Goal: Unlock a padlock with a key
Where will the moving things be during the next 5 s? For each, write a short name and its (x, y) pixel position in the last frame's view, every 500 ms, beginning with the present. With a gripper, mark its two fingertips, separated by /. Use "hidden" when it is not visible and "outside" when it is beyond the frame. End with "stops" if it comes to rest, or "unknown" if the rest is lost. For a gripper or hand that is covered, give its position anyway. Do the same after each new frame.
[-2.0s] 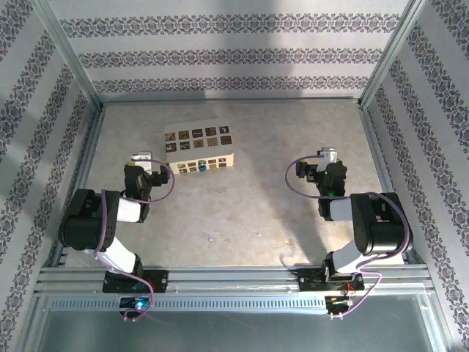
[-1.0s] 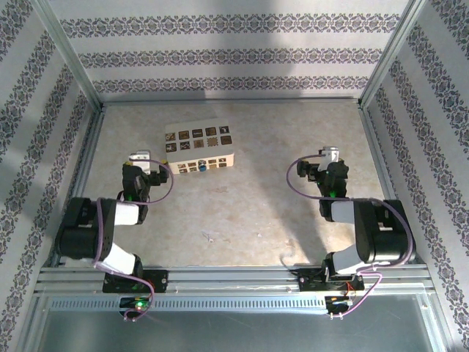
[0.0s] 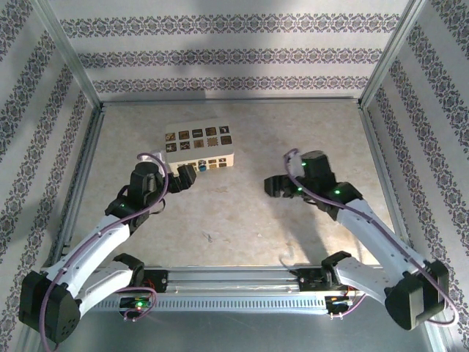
robot's left gripper: (151, 175)/(174, 164) (150, 201)/(167, 183) (138, 206)/(151, 185) (132, 211)/(144, 189) (126, 214)/(138, 191) (123, 214)/(135, 190) (122, 212)/(135, 189) (121, 211)/(134, 188) (126, 206)/(140, 183) (156, 183)/(165, 160) (199, 169)/(197, 145)
robot's right gripper: (265, 182)/(282, 179) (224, 229)/(233, 218) (213, 242)/(217, 231) (212, 244)/(215, 235) (211, 243)/(213, 235) (207, 244)/(209, 237) (208, 243)/(209, 238) (210, 239)/(210, 239) (219, 215)/(219, 215) (233, 184)/(233, 184) (244, 160)/(244, 160)

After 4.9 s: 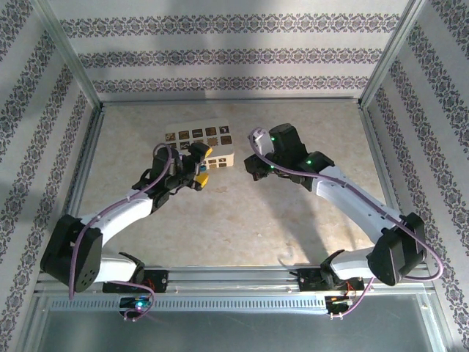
small silver keys on a ring: hidden hidden (236, 159) (235, 159) (235, 159) (225, 147) (230, 140) (240, 138) (245, 137) stops
robot's left gripper: (194, 170)/(194, 146) (221, 164)/(212, 143) (225, 155)/(215, 137) (221, 153)/(214, 142) (216, 149)/(216, 149) (206, 145)/(206, 145) (204, 121)/(204, 121) (232, 111)/(232, 111) stops
robot's right gripper: (243, 162)/(243, 162) (239, 155)/(239, 155) (236, 157)/(236, 157) (234, 156)/(234, 156) (234, 156)/(234, 156) (238, 151)/(241, 151) (246, 141)/(252, 140) (248, 140)/(252, 138) (247, 139)/(250, 137) (245, 140)/(246, 139) (245, 140)/(245, 140)

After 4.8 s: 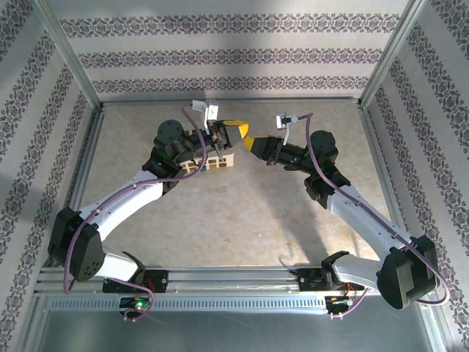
small silver keys on a ring: (244, 137) (244, 136) (244, 135) (242, 136) (241, 136) (240, 136) (240, 136) (239, 135) (245, 144) (253, 155) (261, 164)
robot's left gripper: (235, 113)/(235, 113) (231, 112)/(232, 112) (217, 111)/(225, 109) (227, 116)/(233, 112) (231, 113)/(231, 113) (231, 113)/(231, 113) (231, 113)/(231, 113) (231, 114)/(231, 114) (210, 112)/(219, 108) (185, 127)/(206, 123) (186, 131)/(207, 130)
robot's right gripper: (245, 139)/(245, 139) (245, 140)/(245, 140) (245, 139)/(245, 139) (242, 140)/(242, 140) (240, 140)/(240, 140) (240, 140)/(241, 139) (239, 139)/(240, 138) (239, 137)/(239, 137) (241, 145)/(241, 145) (253, 159)/(253, 159) (263, 169)/(263, 169)

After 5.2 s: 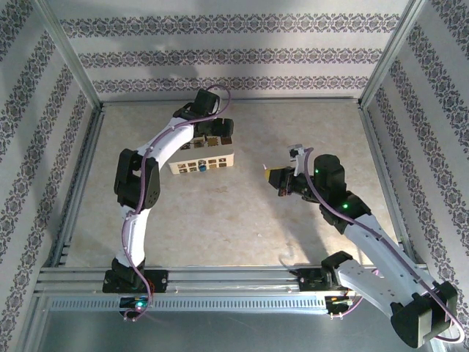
small silver keys on a ring: (265, 167) (272, 169) (285, 168) (292, 169) (284, 174) (259, 186) hidden hidden (254, 165) (255, 167) hidden
cream box with picture squares: (199, 146) (199, 146) (214, 154) (232, 161) (237, 162) (237, 162) (236, 161) (232, 158) stops
small blue padlock: (202, 166) (202, 166) (206, 173) (219, 179) (223, 180) (223, 180) (223, 180) (223, 177) (223, 175) hidden hidden
robot's left gripper: (190, 127)/(212, 126) (194, 130)/(215, 130) (211, 141)/(232, 144) (235, 151)/(255, 155) (236, 145)/(257, 149) (183, 157)/(208, 156) (165, 170)/(189, 166) (167, 170)/(190, 166) (186, 180)/(204, 178) (200, 179)/(216, 177) (203, 176)/(219, 173)
robot's right gripper: (266, 170)/(266, 170) (273, 171)/(273, 171) (286, 169)/(286, 169) (292, 172)/(292, 172) (288, 175)/(288, 175) (258, 186)/(258, 186) (242, 194)/(242, 194) (245, 179)/(245, 179) (250, 170)/(250, 170) (258, 170)/(258, 170) (241, 153)/(241, 153)

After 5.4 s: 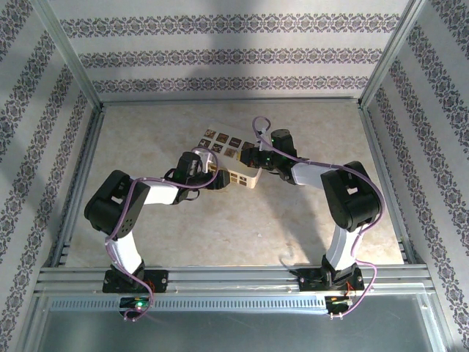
robot's left gripper: (201, 174)/(217, 171) (205, 173)/(218, 170) (208, 173)/(219, 171) (211, 173)/(220, 170) (213, 172)/(219, 170) stops
robot's right gripper: (238, 154)/(238, 154) (237, 155)/(237, 155) (238, 155)/(238, 155) (238, 155)/(238, 155) (238, 155)/(238, 155) (238, 155)/(238, 155) (247, 167)/(247, 167) (241, 193)/(241, 193) (240, 193)/(240, 193) (239, 187)/(239, 187) (237, 184)/(237, 184)

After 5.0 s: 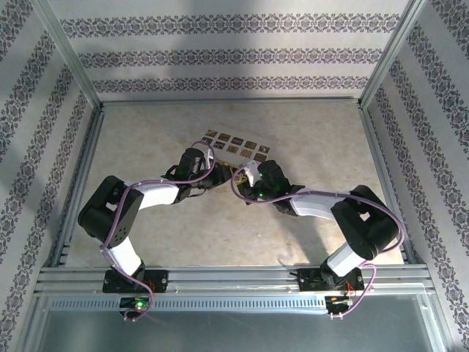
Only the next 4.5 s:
robot's left gripper: (216, 172)/(220, 169) (216, 172)/(220, 169) (216, 172)/(220, 169) (215, 172)/(219, 169) (215, 170)/(219, 167) (215, 169)/(219, 166) (215, 165)/(219, 162) (215, 166)/(218, 163) (212, 177)/(218, 171) (203, 174)/(212, 166)
robot's right gripper: (237, 184)/(237, 184) (238, 183)/(238, 183) (237, 181)/(237, 181) (236, 180)/(236, 180) (234, 178)/(234, 178) (233, 175)/(233, 175) (231, 171)/(231, 171) (231, 172)/(231, 172) (231, 181)/(231, 181) (231, 180)/(231, 180)

